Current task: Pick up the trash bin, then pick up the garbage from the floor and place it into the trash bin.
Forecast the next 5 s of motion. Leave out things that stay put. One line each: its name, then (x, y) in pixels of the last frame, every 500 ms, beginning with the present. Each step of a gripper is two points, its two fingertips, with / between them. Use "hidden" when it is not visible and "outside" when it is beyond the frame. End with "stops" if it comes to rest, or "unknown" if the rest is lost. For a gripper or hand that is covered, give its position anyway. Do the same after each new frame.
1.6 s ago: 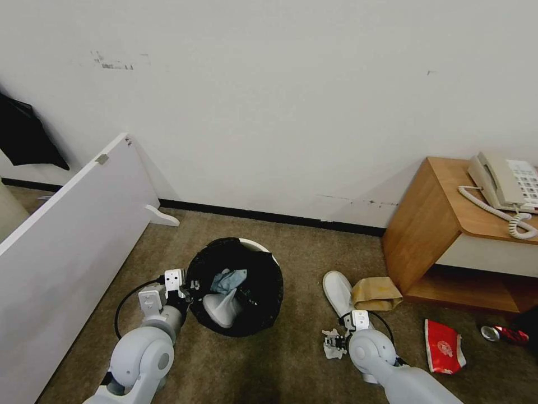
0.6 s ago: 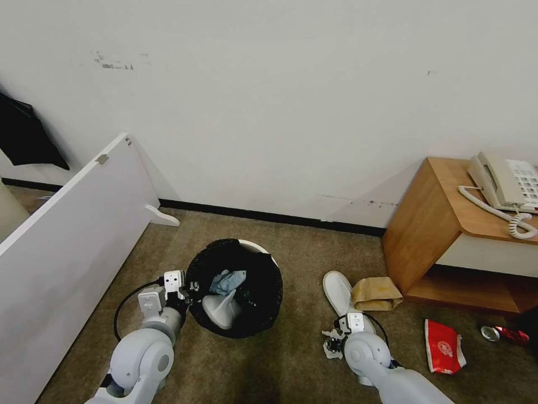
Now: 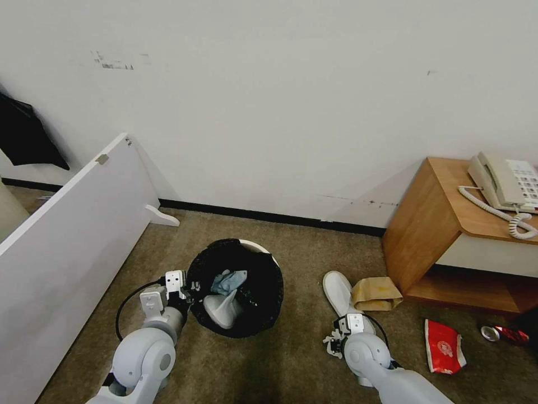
trash bin with black liner: (235, 288) (239, 290) (243, 295) (246, 312) (254, 326) (269, 320) (285, 306) (298, 298) (304, 299) (310, 300) (314, 298)
crumpled white tissue: (335, 343) (351, 334) (373, 319) (382, 277) (364, 244) (340, 238) (318, 240) (304, 244) (304, 250) (304, 256) (303, 262)
robot's left gripper: (197, 277)/(198, 277) (201, 277)/(202, 277) (208, 278)/(209, 278) (209, 289)/(210, 289) (218, 300)/(218, 300) (231, 296)/(232, 296) (249, 282)/(250, 282) (261, 266)/(262, 266) (266, 260)/(267, 260) (271, 270)/(272, 270) (275, 276)/(276, 276)
robot's right gripper: (339, 343)/(339, 343) (349, 334)/(349, 334) (377, 325)/(376, 325) (390, 277)/(390, 277) (372, 240)/(372, 240) (342, 230)/(342, 230) (315, 227)/(314, 227) (303, 242)/(302, 242) (301, 252)/(301, 252) (305, 254)/(304, 254) (309, 251)/(301, 259)

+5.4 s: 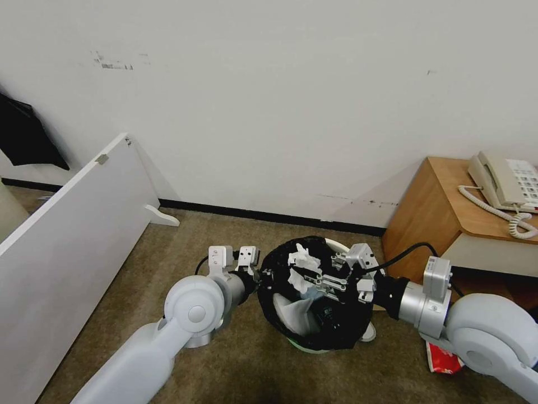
trash bin with black liner: (315, 295) (314, 294) (314, 293) (313, 293) (312, 294) (312, 295) (311, 296) (311, 297) (310, 298) (307, 300) (303, 301)
crumpled white tissue: (303, 268) (308, 268) (313, 269) (318, 269) (312, 276) (306, 282) (302, 282) (298, 280) (304, 291) (300, 292) (294, 291)
robot's left gripper: (274, 272)/(275, 272) (271, 269)/(272, 269) (270, 270)/(270, 270) (272, 271)/(272, 271) (271, 272)/(271, 272) (271, 274)/(272, 274) (269, 275)/(270, 275) (270, 276)/(271, 276) (269, 277)/(270, 277) (269, 280)/(270, 280) (262, 281)/(263, 281)
robot's right gripper: (310, 254)/(297, 268) (313, 256)/(300, 271) (321, 247)/(307, 262) (323, 252)/(311, 270) (320, 260)/(308, 283) (323, 249)/(309, 277) (324, 240)/(308, 269) (323, 240)/(307, 270) (325, 237)/(310, 269) (328, 240)/(315, 274) (329, 235)/(312, 270)

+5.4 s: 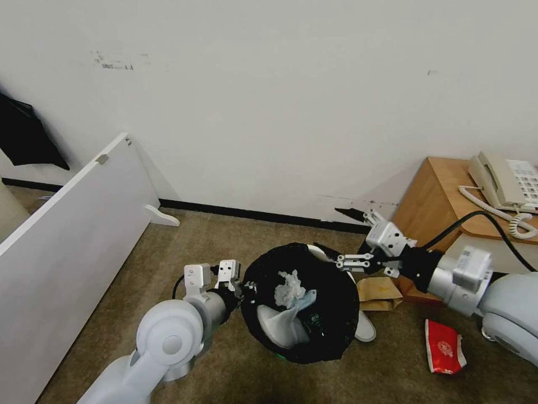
trash bin with black liner: (300, 303) (290, 302) (280, 300) (272, 296) (267, 289) (260, 284) (255, 282) (254, 282) (258, 285) (260, 288) (261, 288)
crumpled white tissue: (289, 290) (279, 288) (270, 287) (262, 284) (257, 278) (252, 275) (247, 274) (246, 274) (249, 276) stops
robot's left gripper: (258, 282)/(259, 282) (243, 289)/(244, 289) (230, 284)/(231, 284) (230, 281)/(231, 281) (225, 276)/(226, 276) (220, 274)/(221, 273) (215, 272)/(216, 272) (213, 273)/(213, 273) (218, 276)/(219, 276) stops
robot's right gripper: (339, 212)/(317, 247) (363, 209)/(334, 240) (405, 242)/(368, 270) (424, 268)/(384, 282) (435, 287)/(394, 286) (454, 310)/(411, 302) (468, 321)/(424, 316) (483, 331)/(437, 325) (469, 346)/(427, 335) (471, 360)/(429, 348) (473, 358)/(431, 346)

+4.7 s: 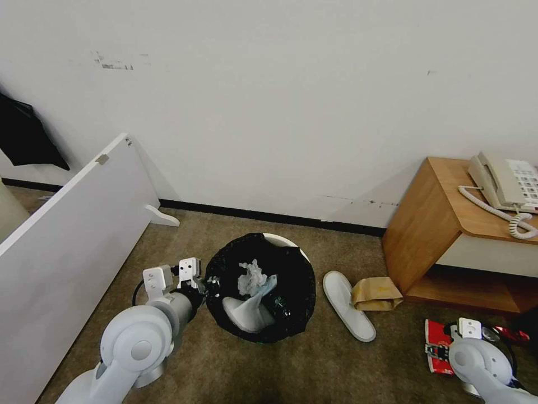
flattened red paper cup: (444, 347) (444, 347) (444, 347) (444, 347) (444, 348) (448, 352) (454, 357) (458, 358) (462, 358) hidden hidden
robot's left gripper: (220, 276)/(220, 276) (220, 277)/(221, 277) (222, 277)/(223, 277) (223, 277)/(224, 277) (222, 277)/(223, 277) (224, 279)/(225, 279) (225, 280)/(226, 280) stops
robot's right gripper: (474, 361)/(432, 349) (473, 358)/(431, 345) (472, 358)/(431, 345) (461, 350)/(422, 339) (452, 348)/(415, 337) (462, 353)/(424, 343) (473, 353)/(433, 342) (477, 350)/(437, 340) (482, 351)/(442, 340) (475, 350)/(455, 346) (464, 349)/(464, 349)

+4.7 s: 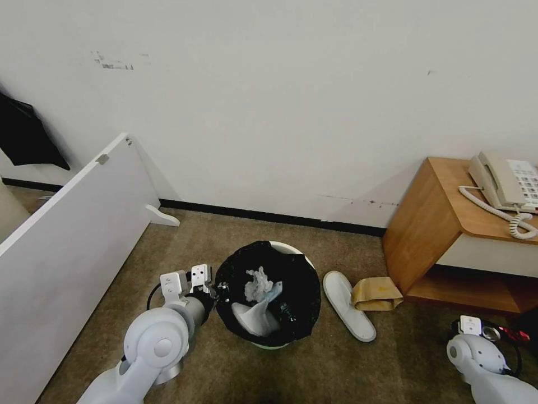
flattened red paper cup: hidden hidden hidden (462, 346) (449, 328) (426, 299) (405, 271) (373, 238) (345, 224) (314, 223) (298, 240)
robot's left gripper: (228, 283)/(229, 283) (228, 283)/(229, 283) (228, 283)/(229, 282) (230, 281)/(231, 281) (228, 282)/(229, 282) (225, 283)/(226, 282) (224, 283)/(225, 283) (225, 284)/(225, 284) (226, 284)/(227, 284) (231, 283)/(232, 283) (239, 277)/(240, 277)
robot's right gripper: (469, 349)/(460, 347) (464, 348)/(463, 348) (462, 347)/(462, 347) (461, 336)/(460, 336) (454, 310)/(454, 310) (435, 288)/(435, 288) (414, 257)/(413, 257) (390, 228)/(389, 228) (360, 214)/(360, 214) (333, 215)/(333, 215) (317, 235)/(317, 235)

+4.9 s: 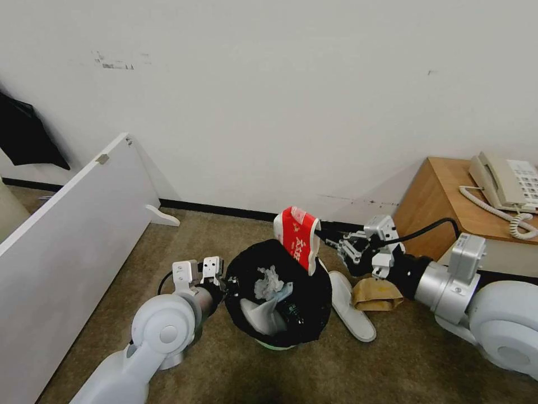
trash bin with black liner: (277, 295) (279, 294) (280, 293) (282, 293) (284, 295) (286, 297) (286, 298) (279, 296) (261, 290) (237, 285) (233, 288)
crumpled white tissue: (268, 284) (269, 284) (271, 283) (272, 283) (274, 285) (275, 287) (276, 290) (269, 289) (250, 285) (227, 280) (224, 283)
flattened red paper cup: (298, 238) (299, 250) (301, 261) (302, 271) (303, 278) (303, 285) (297, 294) (287, 297) (270, 291) (247, 286) (244, 290)
robot's left gripper: (238, 278)/(239, 278) (241, 275)/(242, 275) (239, 277)/(240, 277) (241, 277)/(242, 277) (244, 279)/(245, 279) (245, 280)/(246, 280) (246, 281)/(247, 280) (244, 284)/(244, 284) (227, 280)/(227, 280) (197, 276)/(197, 275) (194, 284)/(195, 284)
robot's right gripper: (319, 231)/(319, 231) (314, 247)/(314, 247) (317, 257)/(317, 257) (319, 266)/(319, 266) (323, 266)/(320, 268) (330, 261)/(312, 275) (337, 260)/(310, 282) (342, 240)/(313, 263) (350, 212)/(317, 234) (361, 210)/(326, 228) (371, 236)/(338, 249)

